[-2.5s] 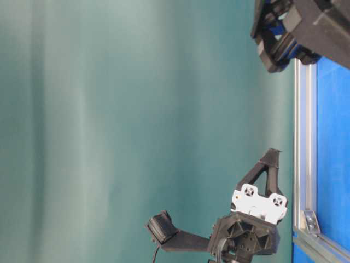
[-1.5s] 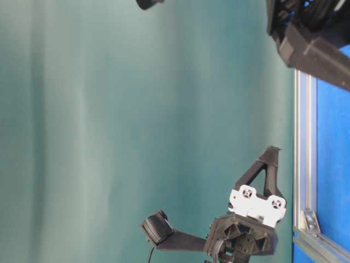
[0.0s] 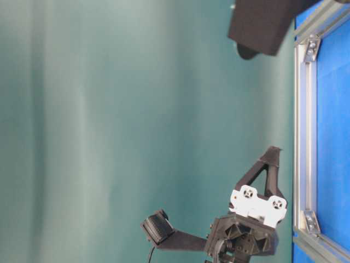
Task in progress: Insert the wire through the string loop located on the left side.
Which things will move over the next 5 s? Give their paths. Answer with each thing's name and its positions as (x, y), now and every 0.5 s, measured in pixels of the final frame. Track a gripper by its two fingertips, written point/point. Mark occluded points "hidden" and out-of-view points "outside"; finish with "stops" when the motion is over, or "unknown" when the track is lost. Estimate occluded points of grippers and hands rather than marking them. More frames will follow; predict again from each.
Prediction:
black USB wire: hidden hidden hidden hidden hidden hidden hidden (346, 181) (348, 208) (348, 229) (348, 229)

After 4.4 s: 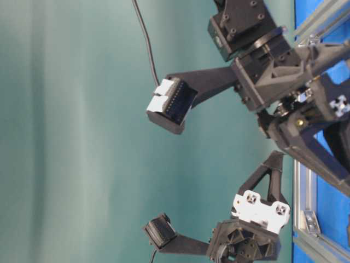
left gripper: (280, 152)/(277, 152) (280, 152)/(277, 152) (280, 152)/(277, 152) (280, 152)/(277, 152) (280, 152)/(277, 152) (280, 152)/(277, 152) (280, 152)/(277, 153) (278, 174)/(275, 174) (276, 195)/(273, 196) (275, 212)/(272, 213) outside

